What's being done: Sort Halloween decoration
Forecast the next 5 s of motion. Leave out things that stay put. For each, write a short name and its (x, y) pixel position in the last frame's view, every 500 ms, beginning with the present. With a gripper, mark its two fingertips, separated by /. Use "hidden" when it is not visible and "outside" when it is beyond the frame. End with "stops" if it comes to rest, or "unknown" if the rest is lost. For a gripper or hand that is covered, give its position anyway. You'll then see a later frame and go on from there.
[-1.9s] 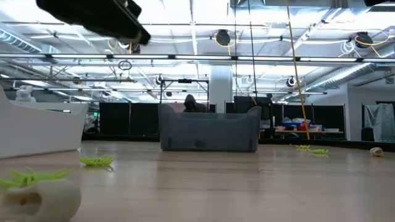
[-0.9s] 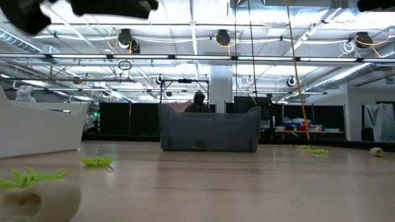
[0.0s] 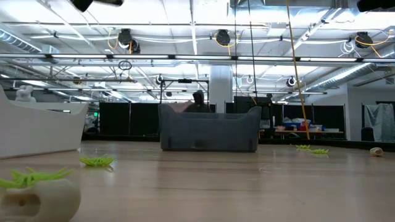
robot's left gripper: (123, 1)/outside (57, 67)/(53, 66) (34, 97)/(29, 96) (20, 98)/(7, 92) (45, 57)/(44, 53) (103, 39)/(103, 38) (165, 32)/(165, 31) (173, 52)/(173, 51) (166, 46)/(166, 46) (153, 34)/(153, 33) (151, 31)/(150, 30)
robot's right gripper: (378, 2)/(360, 5) (377, 2)/(360, 5) (345, 15)/(333, 14) (323, 52)/(313, 48) (352, 60)/(338, 55) (379, 76)/(364, 71) (321, 56)/(318, 55) (294, 90)/(295, 90) (295, 121)/(298, 119) (305, 141)/(309, 139) (303, 143)/(306, 141)

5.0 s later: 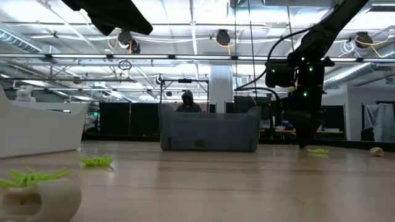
green toy spider: (302, 147) (298, 146) (293, 136) (283, 109) (304, 72) (293, 25) (292, 15) (290, 11) stops
robot's right gripper: (303, 143)/(306, 141) (308, 151)/(308, 151) (297, 133)/(297, 133) (291, 108)/(291, 108) (312, 75)/(312, 75) (299, 31)/(299, 31) (296, 23)/(296, 23) (294, 17)/(294, 17) (296, 16)/(296, 16) stops

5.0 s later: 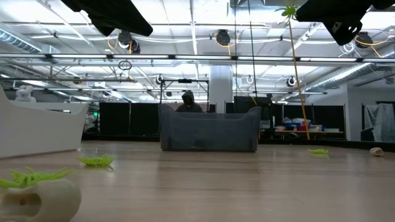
robot's left gripper: (150, 32)/(150, 31) (150, 32)/(150, 31) (151, 31)/(151, 30) (153, 28)/(153, 27) (155, 25)/(155, 24) (156, 34)/(156, 33) (159, 40)/(158, 39) (154, 38)/(154, 37) (149, 35)/(148, 34) stops
robot's right gripper: (297, 15)/(297, 15) outside outside outside outside outside outside (348, 96)/(343, 93) (380, 136)/(365, 126) outside/(374, 144) (394, 156)/(381, 151)

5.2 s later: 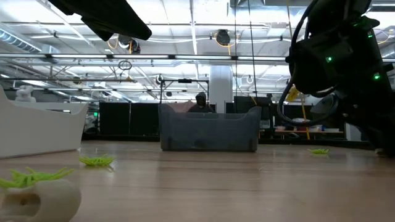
small beige toy skull: (381, 152) (352, 153) (322, 154) (315, 153) (314, 153) hidden hidden hidden (276, 136) (281, 148) (285, 159)
robot's left gripper: (149, 35)/(148, 34) (149, 35)/(148, 34) (149, 35)/(148, 34) (149, 35)/(148, 34) (149, 35)/(148, 34) (149, 34)/(149, 33) (151, 33)/(150, 32) (151, 33)/(150, 31) (150, 35)/(150, 34) (137, 20)/(136, 18) (114, 54)/(113, 53)
robot's right gripper: (389, 156)/(384, 154) (374, 154)/(371, 153) (344, 160)/(343, 160) (328, 149)/(326, 147) (314, 145)/(318, 140) (310, 149)/(315, 144) (318, 168)/(320, 163) (321, 167)/(321, 166) (265, 136)/(265, 136) (220, 97)/(220, 97) (284, 114)/(280, 116)

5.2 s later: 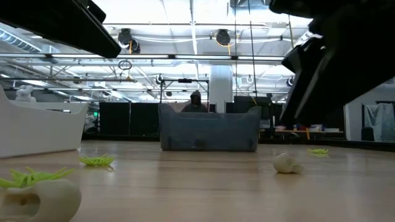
small beige toy skull: (287, 164) (282, 163) (276, 163) (265, 162) (250, 162) (235, 165) (215, 165) (194, 165) (118, 163) (95, 159) (94, 159)
robot's left gripper: (117, 52)/(116, 51) (125, 50)/(124, 49) (126, 50)/(124, 49) (126, 50)/(124, 49) (126, 49)/(125, 48) (127, 48)/(126, 47) (134, 47)/(133, 47) (134, 47)/(133, 46) (133, 48)/(132, 47) (92, 92)/(74, 90) (111, 143)/(90, 155)
robot's right gripper: (298, 124)/(287, 125) (310, 185)/(293, 173) (286, 177)/(285, 176) (276, 172)/(276, 172) (267, 168)/(266, 167) (263, 166)/(248, 153) (244, 168)/(230, 158) (221, 182)/(204, 170) (207, 173)/(201, 167) (221, 168)/(210, 157) (230, 172)/(218, 159)

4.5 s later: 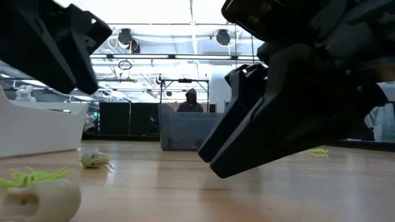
small beige toy skull: (95, 159) (94, 159) (93, 160) (100, 159) (105, 156) (107, 148) (114, 126) (129, 119) (155, 142) (184, 151) (189, 152)
robot's left gripper: (92, 92)/(74, 90) (111, 143)/(90, 155) (101, 159)/(83, 167) (105, 158)/(88, 166) (106, 159)/(100, 162) (105, 152)/(99, 155) (112, 117)/(106, 119) (131, 96)/(125, 100) (132, 79)/(127, 83) (142, 84)/(139, 86) (175, 91)/(173, 93)
robot's right gripper: (221, 168)/(210, 157) (230, 172)/(218, 159) (229, 171)/(217, 158) (229, 171)/(217, 158) (229, 170)/(217, 158) (229, 170)/(217, 158) (229, 170)/(217, 158) (227, 169)/(216, 157) (227, 169)/(215, 156) (227, 168)/(216, 156) (268, 124)/(251, 122)

